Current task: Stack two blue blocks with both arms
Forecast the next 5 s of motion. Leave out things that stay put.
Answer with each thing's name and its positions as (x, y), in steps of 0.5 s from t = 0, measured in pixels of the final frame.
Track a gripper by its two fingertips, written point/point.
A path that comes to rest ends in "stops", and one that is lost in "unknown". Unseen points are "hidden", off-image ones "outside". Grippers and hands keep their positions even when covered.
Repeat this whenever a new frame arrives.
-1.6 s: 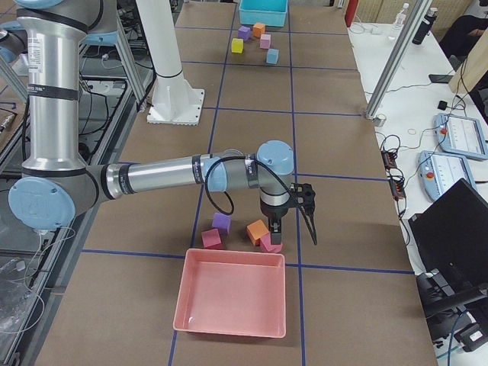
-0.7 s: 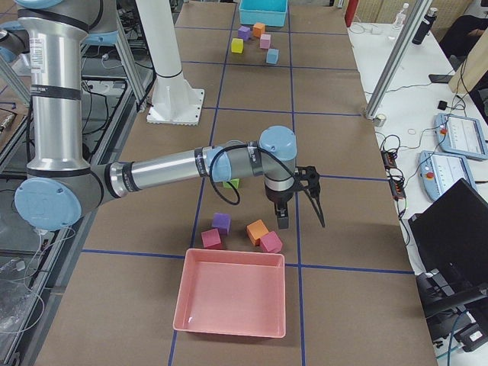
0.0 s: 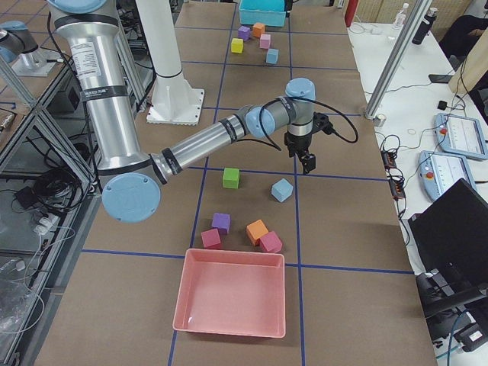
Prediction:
light blue block: (282, 190) (282, 190) (282, 190) (282, 190) (282, 190) (282, 190) (282, 190) (282, 190) (282, 190) (281, 189) (280, 180)
robot's left gripper: (285, 13)/(286, 19) (282, 29)/(284, 37) (282, 39)/(283, 46) (282, 45)/(281, 52) (281, 46)/(281, 53) (279, 46)/(278, 53) (276, 49)/(275, 56) (275, 50)/(273, 58) stops
robot's right gripper: (291, 155)/(304, 170) (282, 150)/(296, 164) (284, 159)/(298, 172) (284, 165)/(298, 179) (280, 171)/(295, 185) (278, 173)/(293, 186) (278, 173)/(292, 187) (278, 175)/(292, 188) (277, 178)/(292, 191) (275, 181)/(288, 193) (278, 179)/(287, 187)

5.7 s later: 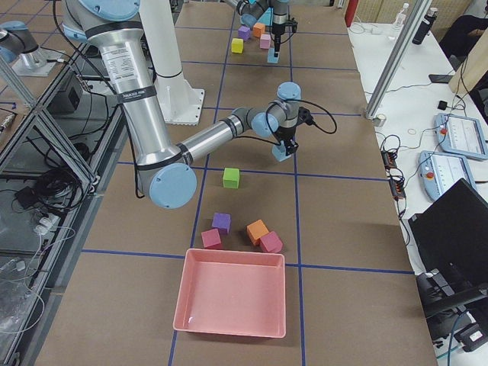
light blue block: (281, 152) (275, 121) (273, 102) (269, 102) (267, 105) stops
light blue block: (273, 56) (279, 55) (284, 57) (284, 59) (283, 60) hidden hidden hidden hidden hidden (268, 94)
robot's left gripper: (277, 52)/(277, 56) (280, 53)/(283, 57) (282, 54)/(286, 58) (283, 55)/(287, 59) (283, 56)/(287, 60) (281, 63)/(284, 67) (276, 74)/(279, 79) (274, 86)/(275, 91) (271, 89)/(272, 95) stops
robot's right gripper: (280, 138)/(286, 146) (275, 110)/(277, 119) (274, 96)/(274, 104) (271, 96)/(270, 104) (268, 100)/(268, 109) (277, 92)/(277, 105) (287, 97)/(288, 110) (292, 103)/(294, 117) stops

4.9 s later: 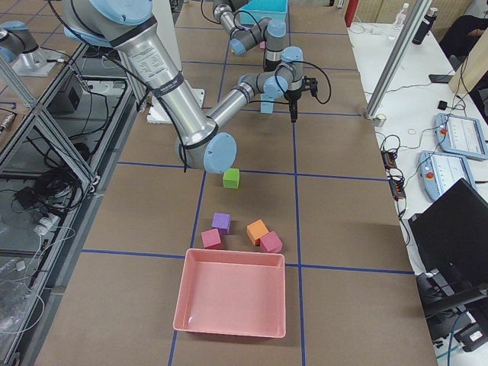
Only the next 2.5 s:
robot's left gripper: (269, 89)/(270, 97) (269, 84)/(271, 93) (279, 58)/(280, 65) (288, 26)/(286, 32) (284, 7)/(281, 14) (276, 2)/(275, 8)
robot's right gripper: (292, 107)/(294, 121) (295, 108)/(297, 123) (306, 128)/(308, 145) (305, 167)/(307, 189) (276, 204)/(277, 229) (269, 211)/(268, 237)

